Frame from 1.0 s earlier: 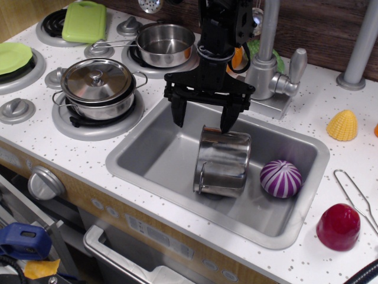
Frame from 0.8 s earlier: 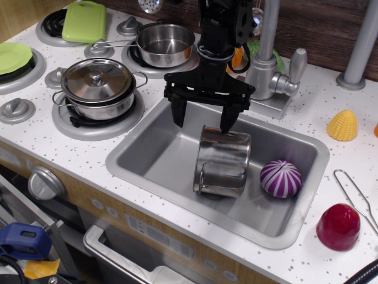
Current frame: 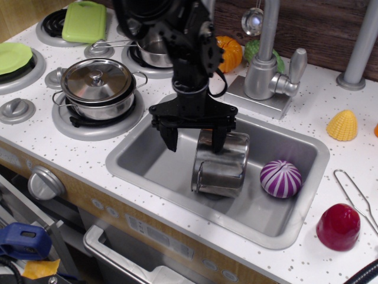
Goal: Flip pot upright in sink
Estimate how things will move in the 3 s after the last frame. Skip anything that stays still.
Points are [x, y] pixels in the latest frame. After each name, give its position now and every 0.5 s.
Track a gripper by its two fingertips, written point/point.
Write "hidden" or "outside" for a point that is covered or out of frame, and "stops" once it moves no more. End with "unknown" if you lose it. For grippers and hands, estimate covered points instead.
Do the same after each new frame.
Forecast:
steel pot: [220, 162] [219, 162] [219, 162] [219, 162] [223, 163] [228, 168] [203, 170]
black gripper: [174, 151]/[216, 153] [174, 152]/[214, 145] [184, 150]/[221, 134] [193, 155]/[229, 136] [210, 158]/[246, 140] [217, 157]/[250, 143] [203, 169]/[237, 160]

